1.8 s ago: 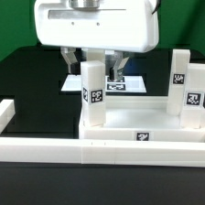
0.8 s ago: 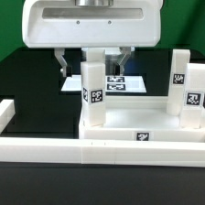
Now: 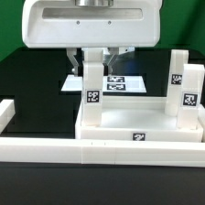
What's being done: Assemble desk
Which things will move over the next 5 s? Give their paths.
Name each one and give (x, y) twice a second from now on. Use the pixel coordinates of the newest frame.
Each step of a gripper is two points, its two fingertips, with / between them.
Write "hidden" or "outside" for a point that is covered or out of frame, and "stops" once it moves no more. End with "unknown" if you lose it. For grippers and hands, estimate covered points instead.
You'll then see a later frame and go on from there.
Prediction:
gripper: (82, 76)/(101, 76) (83, 75)/(101, 77) (85, 75)/(99, 78) (90, 75)/(99, 79) (86, 73)/(106, 81) (79, 75)/(115, 80) (73, 77)/(114, 78) (72, 78)/(113, 76) (75, 79)/(108, 76) (83, 78)/(101, 77) (83, 77)/(101, 78)

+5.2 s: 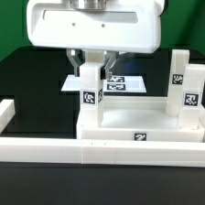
white desk leg: (92, 95) (94, 95) (94, 95) (94, 95) (94, 95) (94, 95) (94, 95) (95, 95) (94, 95) (91, 95) (85, 94)
gripper: (84, 77)/(101, 79) (90, 76)/(102, 79) (92, 76)/(102, 80) (82, 75)/(111, 82) (79, 76)/(117, 80) (76, 78)/(117, 78) (74, 79)/(114, 77) (81, 79)/(104, 77) (84, 78)/(101, 77) (83, 77)/(101, 78) (77, 76)/(93, 78)

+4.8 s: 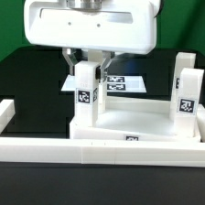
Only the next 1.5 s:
gripper: (79, 76)/(96, 78) (77, 75)/(93, 79) (72, 68)/(104, 74) (91, 50)/(126, 52)

